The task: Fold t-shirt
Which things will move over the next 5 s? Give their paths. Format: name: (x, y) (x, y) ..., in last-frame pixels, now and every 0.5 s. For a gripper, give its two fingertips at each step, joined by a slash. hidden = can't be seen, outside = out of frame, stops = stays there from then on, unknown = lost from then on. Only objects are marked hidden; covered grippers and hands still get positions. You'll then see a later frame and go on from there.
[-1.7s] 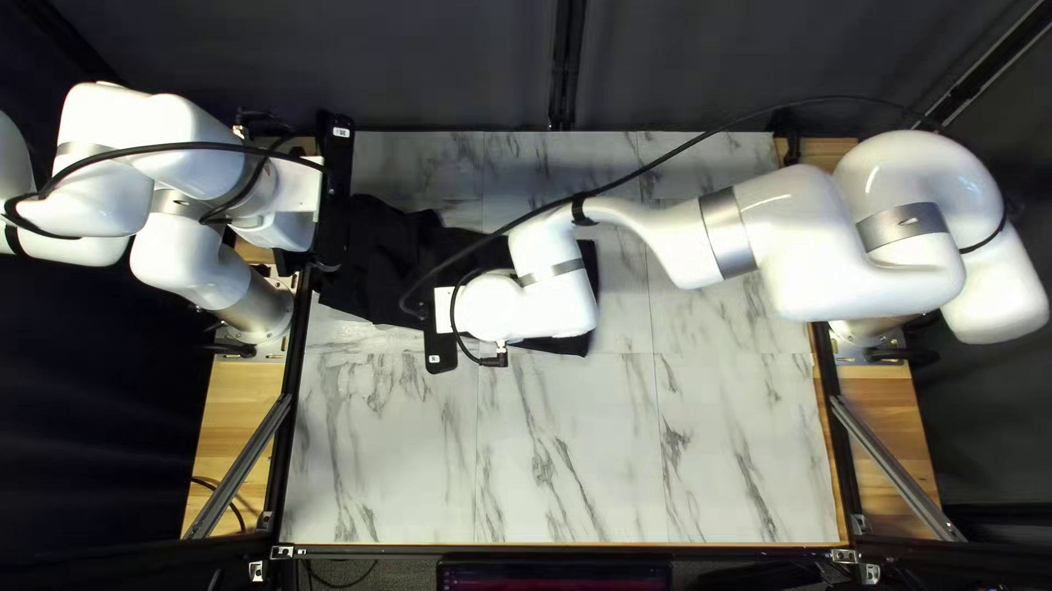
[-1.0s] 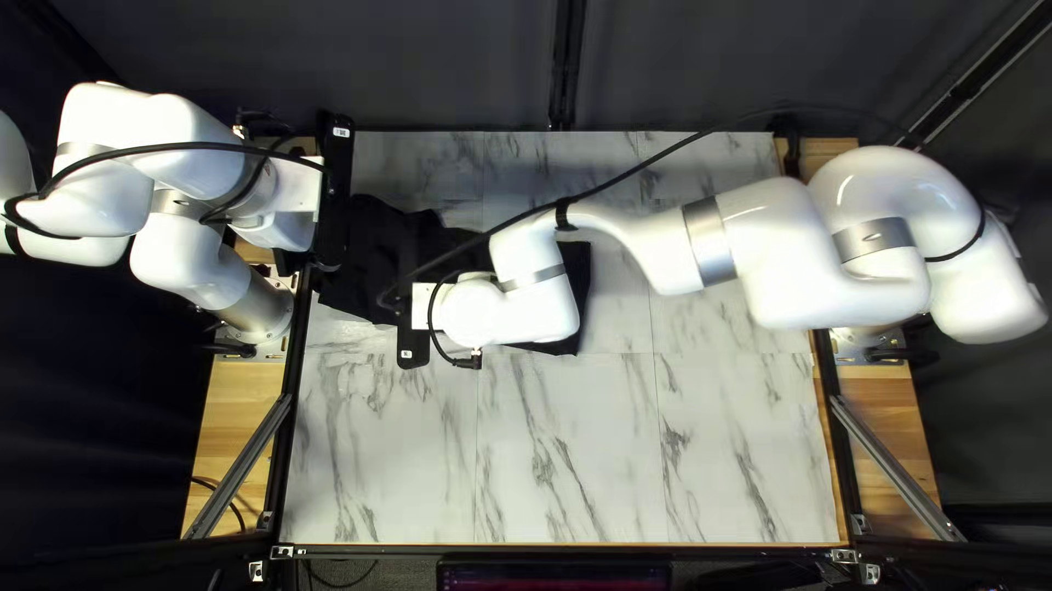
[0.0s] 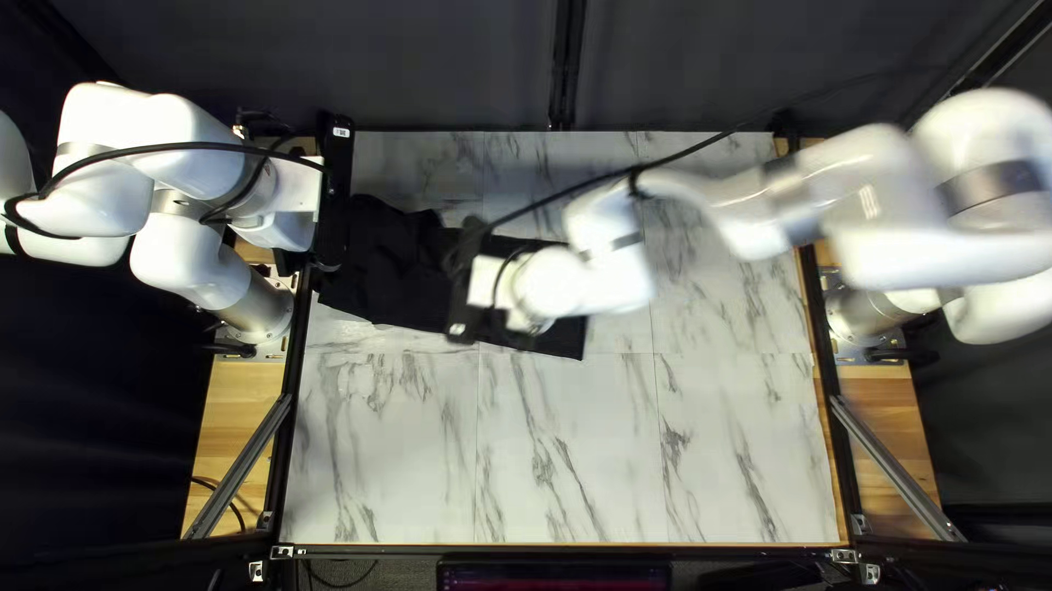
left gripper: (319, 222)/(316, 261) (319, 222)/(316, 261) (319, 222)/(316, 261) (319, 222)/(316, 261) (319, 222)/(316, 261) (319, 222)/(316, 261) (319, 222)/(316, 261) (319, 222)/(316, 261) (319, 222)/(316, 261) (319, 222)/(316, 261) (348, 236)/(343, 276)
right gripper: (508, 304)/(518, 266) (680, 229)/(692, 191) (787, 184)/(802, 147) stops

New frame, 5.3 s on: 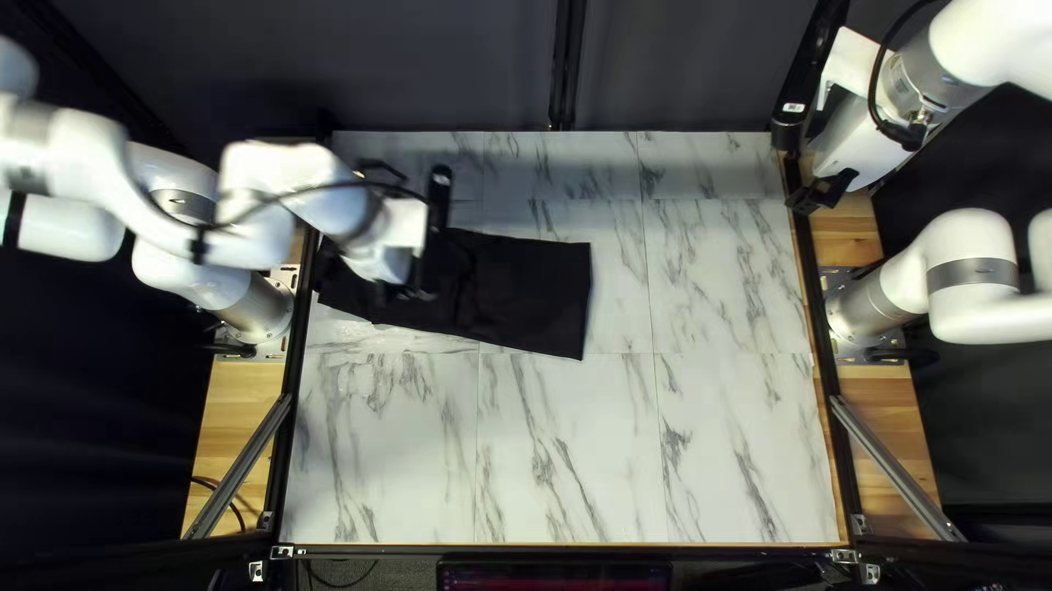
left gripper: (388, 256)/(381, 297) (439, 296)/(432, 335) (460, 290)/(454, 327) (463, 276)/(457, 313) (464, 279)/(462, 287) (445, 281)/(443, 289) (439, 291)/(431, 325) (441, 263)/(431, 300) (452, 236)/(440, 273) (464, 228)/(451, 261) (462, 231)/(453, 253)

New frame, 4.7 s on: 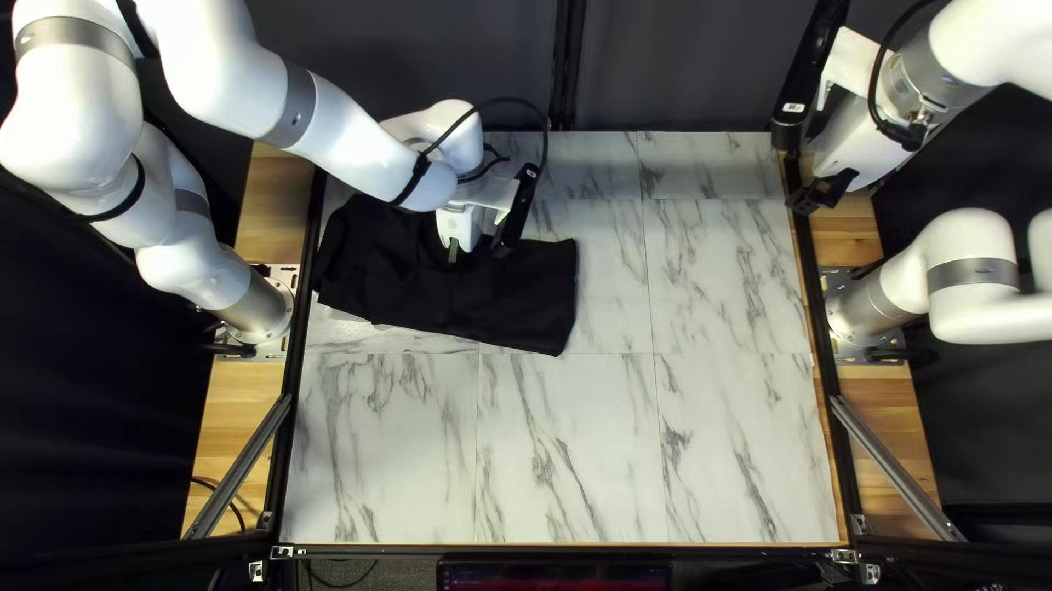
left gripper: (465, 230)/(452, 263) (460, 231)/(453, 246) (458, 224)/(454, 233) (452, 222)/(449, 230) (445, 210)/(435, 239) (421, 213)/(408, 251) (394, 267)/(378, 303) (380, 285)/(362, 320) (347, 277)/(327, 310) (353, 271)/(337, 304) (356, 270)/(338, 300)

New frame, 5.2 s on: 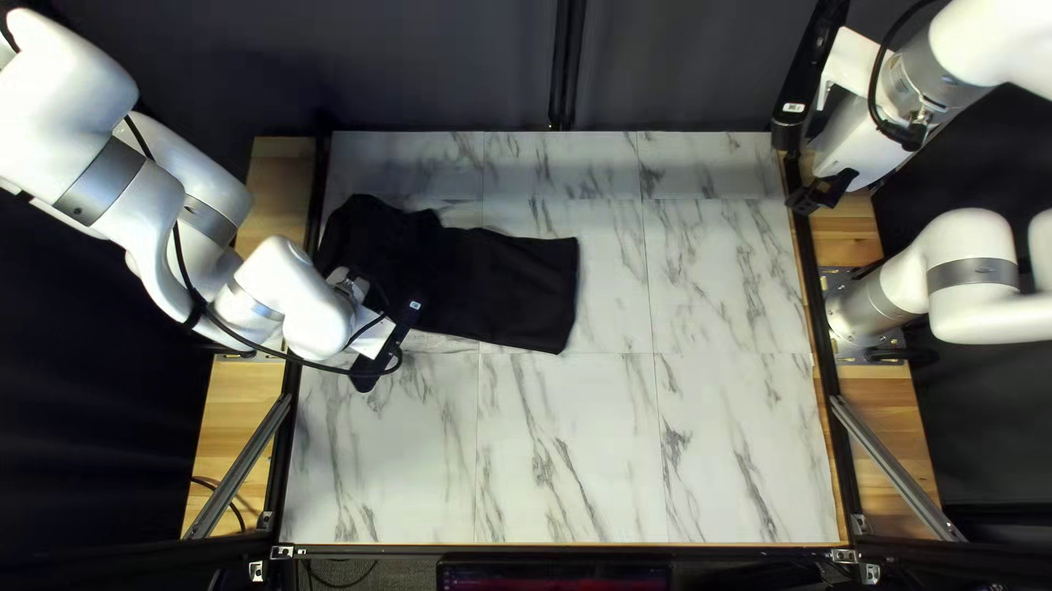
black t-shirt: (445, 277) (445, 277) (445, 277) (462, 280) (478, 283) (494, 286) (504, 287) (513, 289) stops
left gripper: (357, 269)/(339, 299) (347, 277)/(342, 285) (350, 269)/(345, 276) (385, 264)/(380, 271) (420, 260)/(415, 266) (456, 255)/(451, 261) (450, 254)/(440, 268) (443, 253)/(428, 275) (435, 253)/(416, 282) (422, 257)/(406, 290) (408, 261)/(397, 297)

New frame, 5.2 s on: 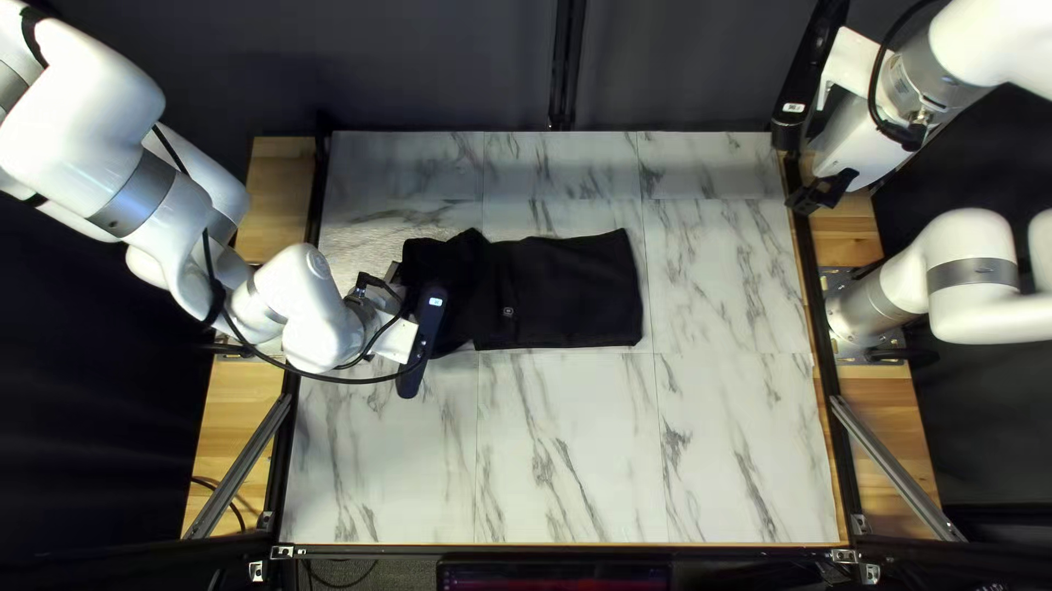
black t-shirt: (521, 291) (521, 291) (523, 291) (532, 287) (544, 285) (565, 285) (581, 289) stops
left gripper: (403, 263)/(393, 300) (404, 282)/(401, 291) (415, 275)/(412, 283) (444, 261)/(439, 269) (480, 241)/(475, 249) (528, 228)/(523, 236) (553, 224)/(548, 232) (571, 222)/(561, 237) (600, 219)/(581, 246) (566, 199)/(544, 235) (514, 176)/(494, 214)

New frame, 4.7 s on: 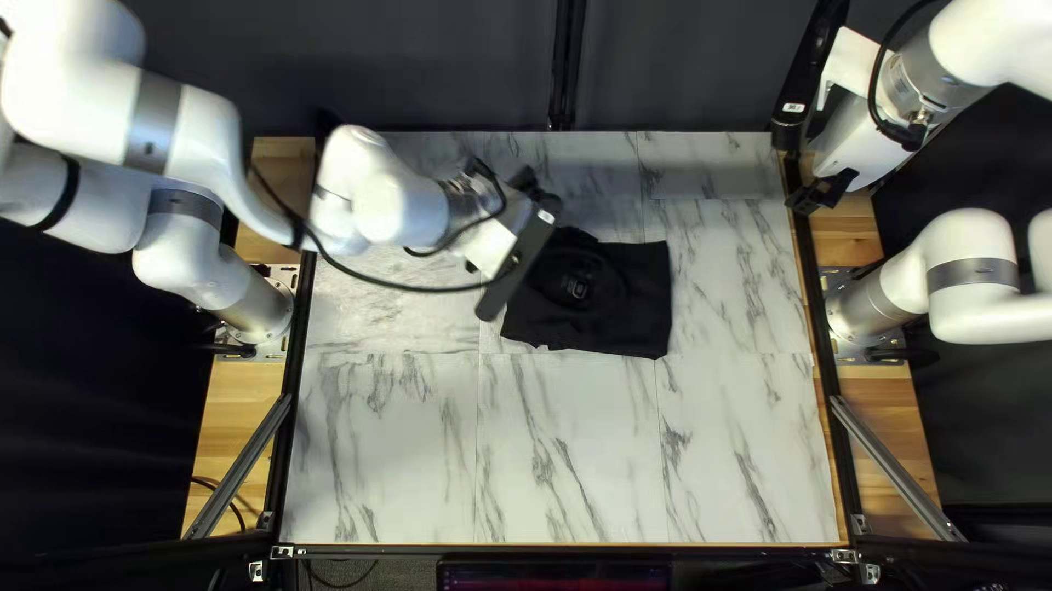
left gripper: (533, 186)/(511, 225) (501, 169)/(482, 207) (501, 169)/(482, 207) (501, 169)/(482, 207) (501, 169)/(482, 207) (540, 174)/(522, 211) (571, 193)/(556, 230) (588, 213)/(574, 248) (585, 229)/(575, 253) (585, 234)/(582, 242) (587, 230)/(584, 238)

